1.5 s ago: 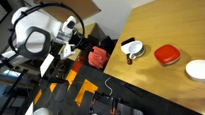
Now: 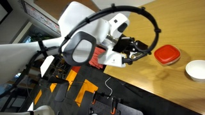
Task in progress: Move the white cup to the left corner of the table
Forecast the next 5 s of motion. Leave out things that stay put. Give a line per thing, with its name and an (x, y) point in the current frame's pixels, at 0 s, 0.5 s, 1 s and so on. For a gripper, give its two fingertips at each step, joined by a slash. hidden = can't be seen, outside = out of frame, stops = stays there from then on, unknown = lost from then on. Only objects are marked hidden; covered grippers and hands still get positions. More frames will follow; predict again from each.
white paper cup: (199, 71) (199, 71) (199, 71) (199, 71) (199, 71) hidden hidden hidden (185, 63) (160, 59) (135, 55)
gripper: (146, 53)/(130, 53) (160, 58)/(142, 57) (165, 59)/(146, 57) (182, 63)/(160, 59) (198, 67)/(173, 62) (200, 68)/(176, 63) (196, 67)/(186, 65) (193, 64)/(193, 64) (172, 61)/(172, 61) (132, 54)/(131, 55) (116, 54)/(115, 54)

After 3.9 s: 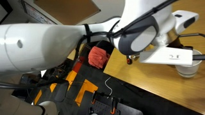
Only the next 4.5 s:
white paper cup: (188, 64) (163, 59) (138, 55) (119, 50) (112, 47) (108, 50) (108, 55) (111, 57) (113, 58) (113, 58)
gripper: (177, 62)/(176, 62) (136, 55)/(136, 55) (116, 54)/(115, 54) (115, 54)/(115, 54) (106, 48)/(106, 48) (104, 52)/(104, 52) (105, 58)/(105, 58) (107, 59)/(107, 60) (110, 60)/(110, 61) (107, 56)/(104, 61)

